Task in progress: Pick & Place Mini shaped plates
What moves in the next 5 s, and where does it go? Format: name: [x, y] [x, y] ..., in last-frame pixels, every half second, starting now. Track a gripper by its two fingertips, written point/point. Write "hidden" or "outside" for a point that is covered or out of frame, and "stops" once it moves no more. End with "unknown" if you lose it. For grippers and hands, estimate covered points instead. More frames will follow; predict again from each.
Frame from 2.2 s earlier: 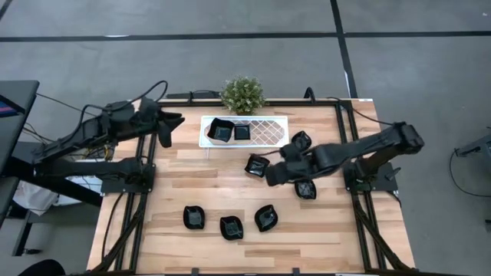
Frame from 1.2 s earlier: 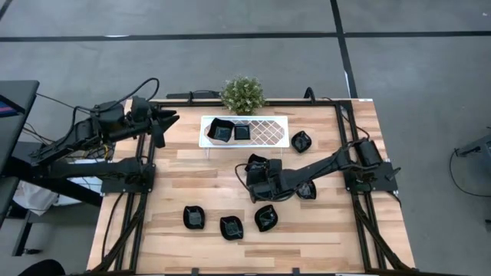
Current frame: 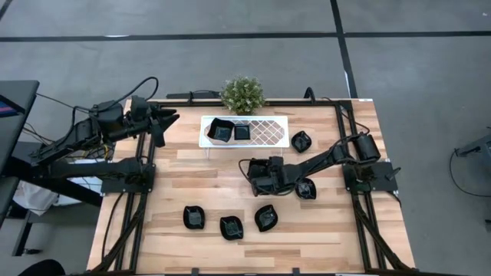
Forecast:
black square mini plate: [258, 169] [252, 186] [256, 151] [259, 120] [260, 112] [259, 110] [256, 111] [250, 113] [246, 110] [242, 104] [227, 107]
robot's left gripper: [178, 111]/[180, 115] [181, 117]/[183, 121] [203, 125]/[204, 133] [226, 117]/[229, 125] [239, 112]/[242, 122] [245, 109]/[248, 118] [243, 105]/[247, 113] [244, 108]/[245, 110] [240, 103]/[240, 104] [236, 95]/[236, 96] [222, 99]/[222, 99]
robot's right gripper: [262, 176]/[262, 176] [260, 186]/[260, 186] [261, 143]/[261, 143] [272, 114]/[272, 114] [274, 106]/[275, 106] [273, 106]/[273, 105] [270, 106]/[270, 106] [260, 112]/[261, 111] [256, 124]/[263, 118] [263, 127]/[276, 117] [271, 123]/[284, 114]

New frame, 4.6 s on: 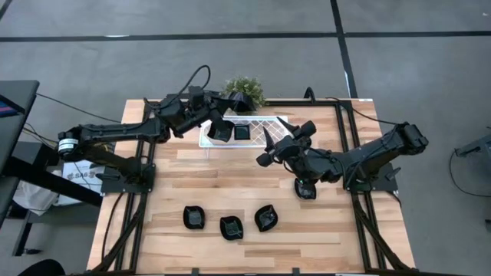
black square mini plate: [241, 103] [224, 108] [223, 112] [223, 115] [221, 119] [219, 122] [219, 125] stops
robot's left gripper: [234, 95]/[235, 95] [220, 102]/[220, 102] [218, 105]/[218, 105] [225, 115]/[225, 115] [217, 120]/[217, 120] [215, 123]/[215, 123] [215, 125]/[216, 125] [215, 125]/[216, 125] [214, 124]/[216, 124] stops
robot's right gripper: [266, 126]/[279, 117] [272, 122]/[285, 114] [286, 116]/[298, 110] [295, 124]/[304, 116] [297, 129]/[306, 120] stops

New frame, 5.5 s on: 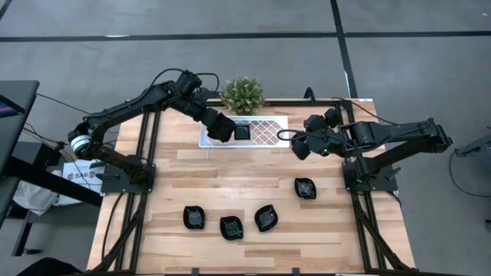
robot's left gripper: [217, 122]/[219, 122] [215, 118]/[216, 119] [211, 114]/[213, 115] [212, 128]/[214, 129] [201, 126]/[202, 128] [200, 141]/[201, 143] [193, 176]/[195, 176] [178, 207]/[181, 206] [178, 212]/[182, 211] [181, 213]/[184, 213] [185, 216]/[188, 216]
robot's right gripper: [296, 129]/[305, 121] [296, 129]/[305, 121] [296, 129]/[305, 121] [297, 132]/[305, 123] [297, 135]/[305, 126] [306, 151]/[313, 143] [310, 159]/[317, 150] stops

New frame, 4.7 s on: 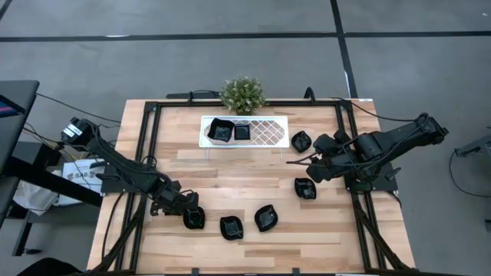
black leaf-shaped mini plate: [194, 217] [195, 218] [205, 200] [216, 178] [227, 159] [234, 150] [235, 148] [235, 147] [236, 146] [248, 138] [261, 130]
robot's left gripper: [182, 215]/[186, 214] [186, 217]/[189, 216] [187, 217]/[187, 217] [205, 189]/[205, 189] [219, 156]/[219, 156] [227, 150]/[227, 150] [227, 147]/[227, 147] [227, 147]/[227, 147] [227, 146]/[227, 146] [228, 148]/[229, 149] [225, 149]/[228, 151]
robot's right gripper: [310, 158]/[317, 149] [308, 158]/[315, 149] [308, 158]/[315, 149] [298, 156]/[305, 148] [282, 144]/[288, 134] [259, 143]/[264, 133] [245, 145]/[250, 134] [237, 145]/[243, 134] [240, 139]/[240, 138] [241, 137]/[241, 137] [250, 129]/[250, 129]

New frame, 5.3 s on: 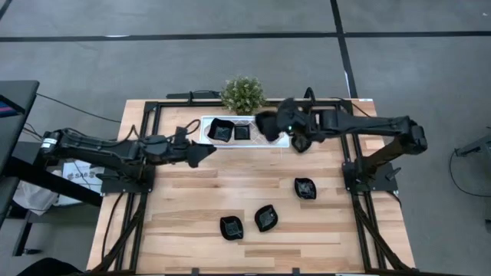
robot's left gripper: [215, 146]/[217, 149] [205, 141]/[207, 144] stops
robot's right gripper: [273, 114]/[273, 114] [280, 118]/[280, 118] [276, 126]/[276, 126] [276, 128]/[277, 128] [276, 129]/[276, 129] [274, 130]/[279, 129] [295, 123]/[302, 122] [312, 131]/[318, 131] [312, 139]/[317, 141] [305, 139]/[309, 142] [305, 140]/[309, 142]

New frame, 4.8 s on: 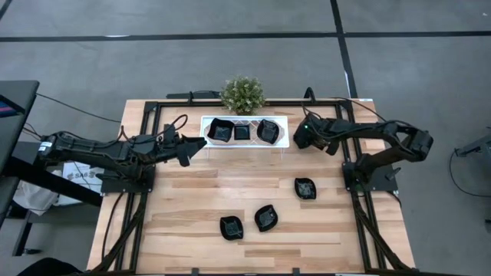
black leaf-shaped mini plate: [303, 139] [304, 133] [305, 128] [297, 125] [282, 123] [269, 123] [267, 130] stops
robot's right gripper: [304, 140]/[309, 143] [306, 140]/[307, 141] [308, 134]/[308, 134] [312, 114]/[312, 114] [291, 101]/[291, 101] [274, 117]/[274, 117] [270, 125]/[270, 125] [272, 122]/[272, 122] [271, 124]/[273, 122] [296, 128]/[299, 126] [326, 164]/[330, 163]

